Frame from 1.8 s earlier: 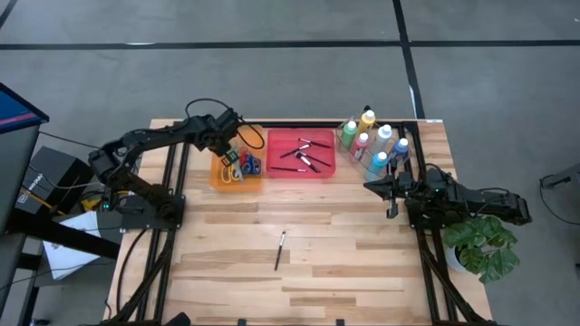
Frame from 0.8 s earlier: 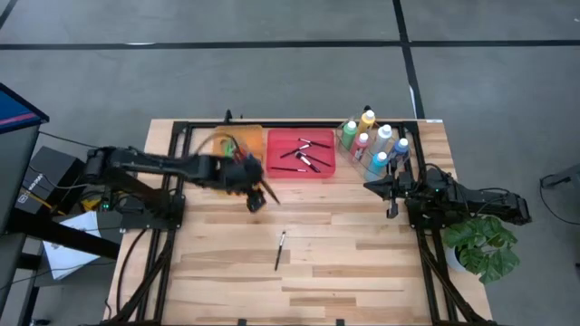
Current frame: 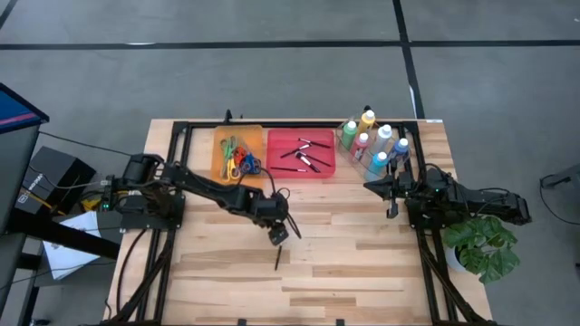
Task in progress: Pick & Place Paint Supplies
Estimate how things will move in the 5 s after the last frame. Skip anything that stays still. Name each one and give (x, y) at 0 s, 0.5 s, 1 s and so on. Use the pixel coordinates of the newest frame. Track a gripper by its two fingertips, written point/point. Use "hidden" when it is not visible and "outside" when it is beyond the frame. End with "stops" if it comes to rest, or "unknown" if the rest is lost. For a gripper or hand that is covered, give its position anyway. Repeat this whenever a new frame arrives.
robot's left gripper: (276, 220)/(283, 231) (281, 222)/(287, 233) (276, 227)/(282, 237) (270, 234)/(273, 239) (274, 227)/(275, 234) (268, 242)/(271, 259) (282, 253)/(277, 269) (293, 263)/(284, 276) (289, 268)/(283, 275) (287, 264)/(286, 264) (292, 258)/(292, 258)

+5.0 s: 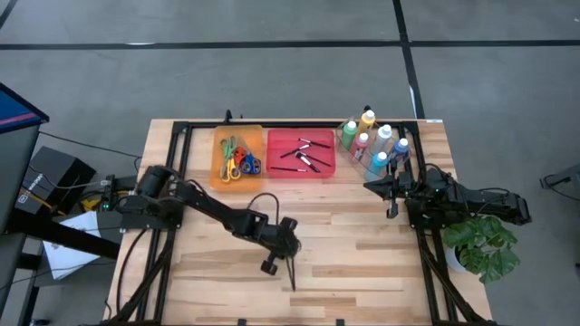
robot's left gripper: (292, 258)/(292, 258) (307, 225)/(307, 225) (311, 157)/(311, 157) (307, 140)/(307, 140) (301, 147)/(301, 147) (301, 143)/(303, 148) (253, 120)/(253, 121) (203, 151)/(203, 151) (224, 160)/(224, 160) (226, 179)/(226, 179) (229, 187)/(229, 187)

